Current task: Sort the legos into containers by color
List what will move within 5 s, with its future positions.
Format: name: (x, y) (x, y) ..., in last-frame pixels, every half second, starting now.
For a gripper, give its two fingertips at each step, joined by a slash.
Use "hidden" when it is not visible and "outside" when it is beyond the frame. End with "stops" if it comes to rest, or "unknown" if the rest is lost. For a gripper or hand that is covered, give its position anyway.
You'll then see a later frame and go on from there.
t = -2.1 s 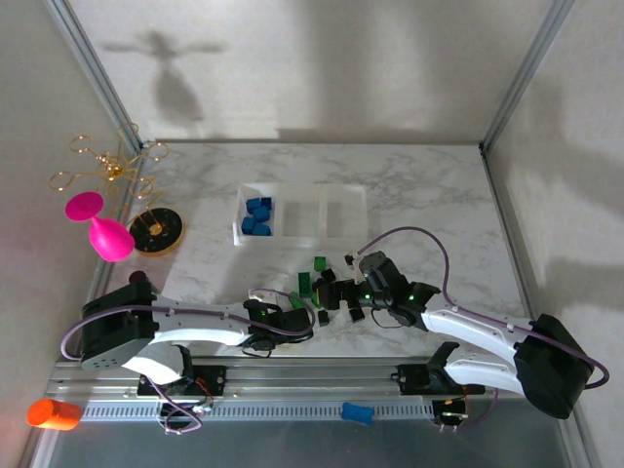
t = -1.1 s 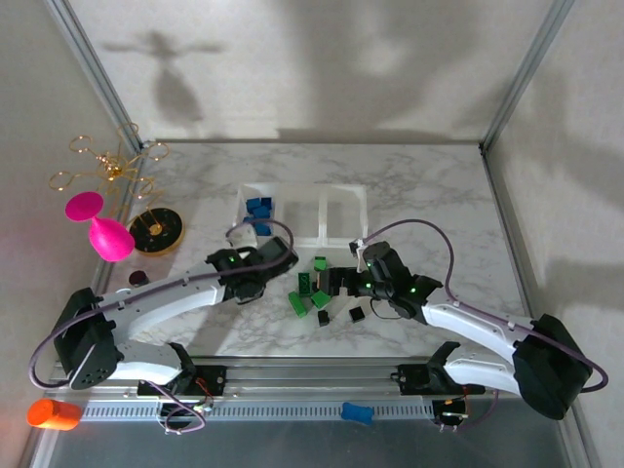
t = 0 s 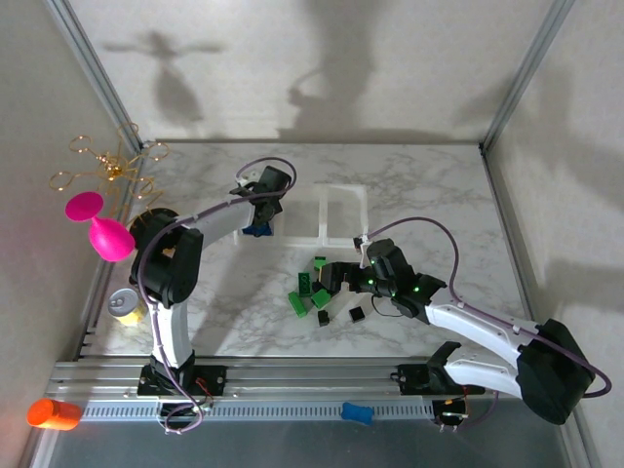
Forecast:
long green lego brick: (297, 304) (297, 304) (297, 304) (297, 304) hidden hidden hidden (289, 254) (293, 229) hidden hidden
robot's left gripper: (250, 209)/(266, 203) (250, 205)/(268, 197) (239, 229)/(261, 219) (226, 259)/(254, 245) (224, 266)/(256, 251) (224, 266)/(256, 251) (224, 267)/(255, 252) (227, 252)/(259, 236) (228, 240)/(260, 224) (232, 237)/(263, 220) (232, 236)/(264, 219)
robot's right gripper: (322, 273)/(349, 273) (320, 271)/(347, 269) (302, 292)/(326, 284) (292, 306)/(310, 298) (294, 306)/(307, 300) (291, 307)/(304, 301) (292, 306)/(299, 303) (284, 275)/(292, 272) (293, 221)/(300, 220) (294, 210)/(302, 209) (290, 203)/(303, 202)

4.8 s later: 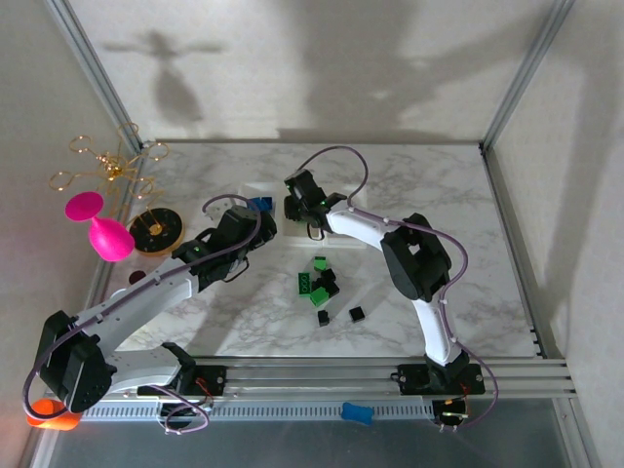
long green lego brick: (304, 284) (304, 284) (304, 284) (304, 284) (304, 284) hidden hidden hidden hidden (301, 204) (301, 204)
robot's left gripper: (232, 237)/(264, 220) (234, 242)/(266, 225) (231, 265)/(261, 249) (227, 271)/(258, 255) (224, 272)/(255, 255) (222, 273)/(253, 256) (224, 261)/(256, 244) (231, 248)/(263, 232) (233, 245)/(265, 229) (237, 246)/(268, 230) (242, 255)/(273, 239)
robot's right gripper: (292, 206)/(304, 205) (287, 210)/(304, 208) (298, 275)/(319, 270) (297, 279)/(316, 274) (294, 281)/(308, 277) (293, 280)/(302, 277) (289, 242)/(298, 240) (295, 203)/(303, 203) (300, 197)/(308, 197) (293, 190)/(309, 190) (304, 227)/(325, 225)

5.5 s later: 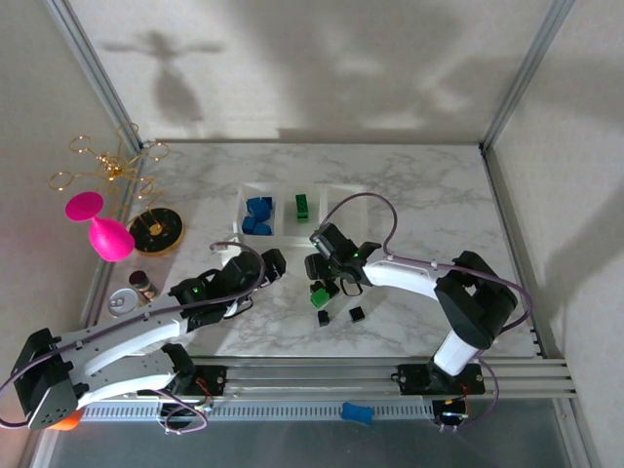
robot's left gripper: (245, 270)/(276, 256) (242, 269)/(272, 254) (240, 269)/(270, 253) (233, 261)/(263, 245) (220, 243)/(250, 224) (224, 240)/(253, 223) (224, 241)/(254, 223) (237, 253)/(266, 237) (240, 276)/(269, 262) (238, 279)/(266, 264) (237, 280)/(265, 265)
robot's right gripper: (313, 266)/(334, 262) (310, 265)/(327, 261) (311, 263)/(321, 261) (295, 235)/(305, 233) (293, 199)/(302, 198) (296, 191)/(306, 189) (292, 190)/(307, 188) (301, 217)/(322, 212) (317, 301)/(340, 293) (313, 308)/(334, 301) (302, 301)/(322, 295)

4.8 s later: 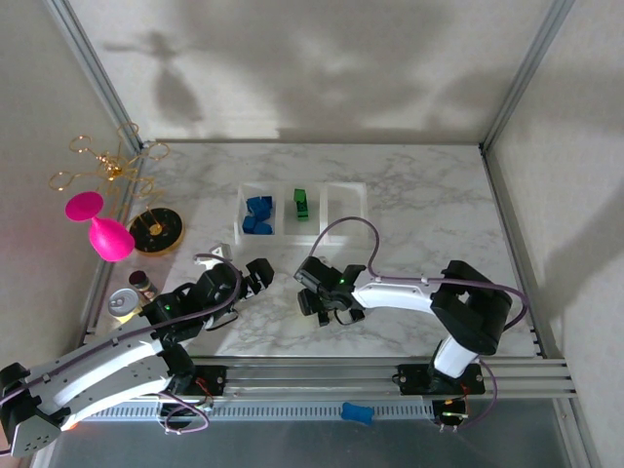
robot's left gripper: (238, 280)/(266, 265) (236, 280)/(264, 265) (236, 279)/(265, 264) (236, 261)/(266, 246) (228, 252)/(258, 235) (226, 251)/(256, 233) (229, 251)/(259, 234) (246, 260)/(277, 246) (253, 277)/(282, 265) stops
robot's right gripper: (307, 303)/(328, 297) (303, 299)/(319, 294) (301, 294)/(317, 289) (292, 244)/(308, 241) (296, 220)/(311, 217) (291, 214)/(307, 211) (288, 203)/(308, 200) (310, 234)/(333, 232) (321, 279)/(345, 278) (321, 272)/(342, 273) (323, 269)/(337, 270)

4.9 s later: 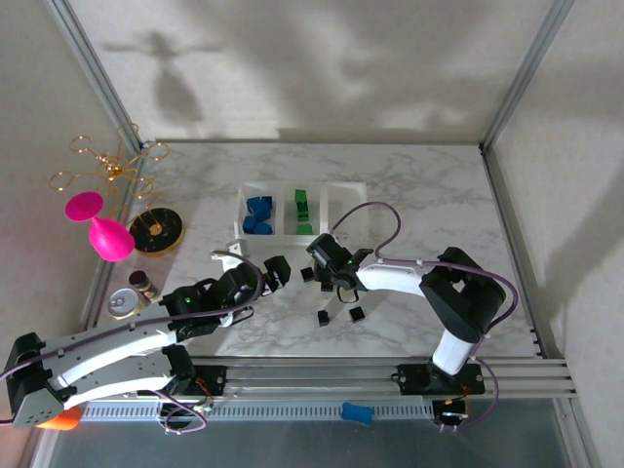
robot's left gripper: (251, 274)/(282, 261) (253, 273)/(284, 261) (255, 262)/(287, 250) (257, 249)/(290, 236) (258, 247)/(290, 235) (260, 248)/(293, 236) (254, 264)/(286, 254) (247, 272)/(278, 261) (246, 274)/(277, 262) (246, 274)/(277, 262) (255, 265)/(287, 254)
robot's right gripper: (322, 270)/(338, 270) (325, 268)/(334, 268) (335, 228)/(344, 228) (341, 208)/(351, 209) (338, 207)/(351, 207) (336, 202)/(352, 202) (326, 256)/(348, 255) (316, 282)/(339, 282) (322, 285)/(338, 284) (324, 283)/(334, 282) (329, 246)/(340, 246)

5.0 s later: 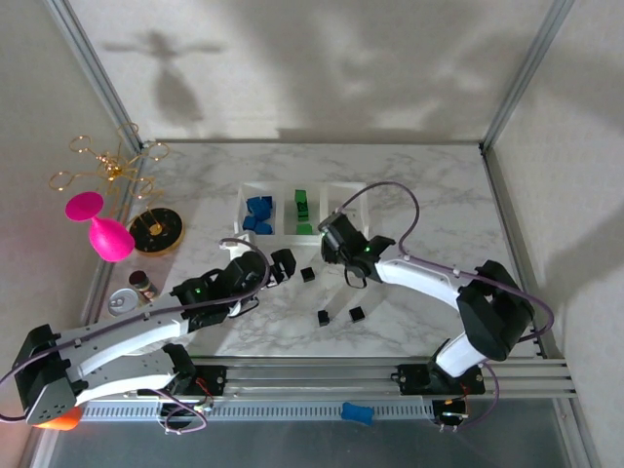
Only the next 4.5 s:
robot's left gripper: (255, 265)/(287, 254) (262, 256)/(294, 246) (263, 253)/(295, 243) (261, 252)/(293, 241) (258, 252)/(289, 241) (245, 270)/(276, 257) (238, 275)/(268, 261) (238, 275)/(268, 261) (240, 273)/(271, 260) (253, 260)/(285, 248)
robot's right gripper: (329, 245)/(340, 245) (339, 220)/(349, 220) (339, 207)/(350, 207) (336, 206)/(350, 207) (334, 214)/(352, 214) (308, 266)/(328, 260) (300, 278)/(319, 272) (302, 277)/(314, 272) (305, 265)/(315, 262) (335, 216)/(346, 216)

